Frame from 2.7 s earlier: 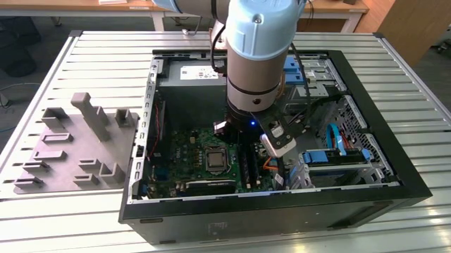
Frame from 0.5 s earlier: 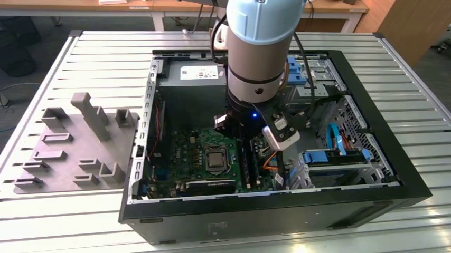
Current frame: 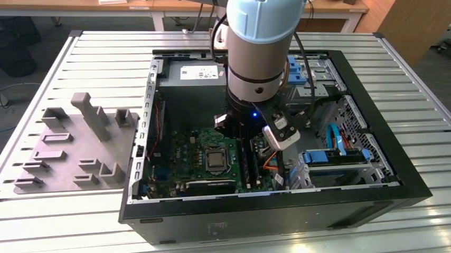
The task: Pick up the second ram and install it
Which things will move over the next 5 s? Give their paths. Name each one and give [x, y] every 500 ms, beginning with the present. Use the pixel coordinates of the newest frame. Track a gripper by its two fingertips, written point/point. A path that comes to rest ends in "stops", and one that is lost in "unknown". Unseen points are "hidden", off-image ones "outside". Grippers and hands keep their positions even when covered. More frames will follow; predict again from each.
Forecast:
gripper: [246, 145]/[246, 145] [246, 145]/[246, 145] [246, 144]/[246, 144] [246, 142]/[245, 142] [245, 138]/[245, 138] [245, 136]/[244, 136] [244, 134]/[244, 134] stops

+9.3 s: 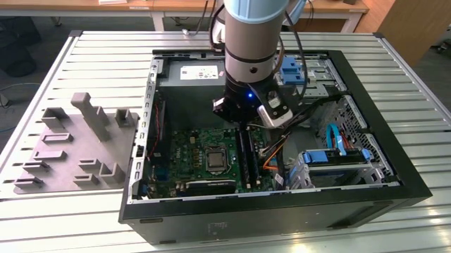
gripper: [243, 129]/[243, 129] [244, 128]/[243, 128] [244, 128]/[243, 128] [244, 128]/[243, 128] [244, 130]/[244, 130] [244, 133]/[244, 133] [245, 136]/[245, 136] [246, 140]/[245, 140] [246, 145]/[246, 145] [247, 148]/[247, 148] [247, 151]/[247, 151]

